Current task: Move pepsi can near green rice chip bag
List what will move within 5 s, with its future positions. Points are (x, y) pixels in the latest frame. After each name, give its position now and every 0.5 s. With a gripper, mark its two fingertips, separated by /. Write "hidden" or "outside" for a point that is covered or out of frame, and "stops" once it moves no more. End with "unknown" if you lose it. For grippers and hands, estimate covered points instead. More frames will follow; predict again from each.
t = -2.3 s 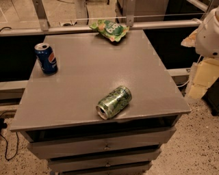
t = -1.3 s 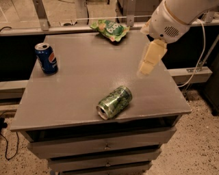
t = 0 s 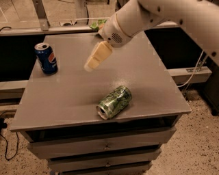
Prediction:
blue pepsi can: (47, 59) (47, 59) (47, 59) (47, 59) (47, 59) (48, 58) (54, 55) (63, 51) (72, 47) (86, 42) (102, 36)
robot gripper: (87, 69)/(99, 32) (69, 70)/(83, 36) (51, 71)/(67, 41) (35, 71)/(53, 45) (29, 72)/(47, 48) (32, 68)/(43, 52) (40, 63)/(48, 50) (49, 57)/(57, 45) (59, 52)/(66, 40) (73, 47)/(80, 36) (90, 40)/(95, 30)

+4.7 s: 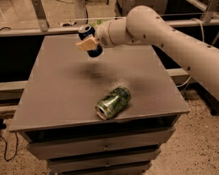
blue pepsi can: (90, 41) (109, 33) (123, 27) (129, 26) (132, 31) (131, 34) (130, 33) (129, 32) (130, 34) stops
robot gripper: (78, 45)/(84, 35) (96, 37)/(101, 27) (111, 31)/(115, 22) (117, 29)/(120, 21) (121, 33)/(124, 25) (120, 35)/(123, 27) (119, 33)/(123, 26) (118, 32)/(123, 25) (116, 34)/(126, 21) (118, 35)/(133, 20) (122, 33)/(135, 21)

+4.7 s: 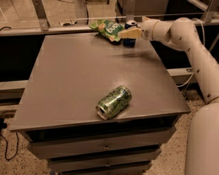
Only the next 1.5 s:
robot gripper: (119, 35)/(135, 20) (124, 32)/(136, 21) (130, 30)/(137, 21) (133, 28)/(138, 22)

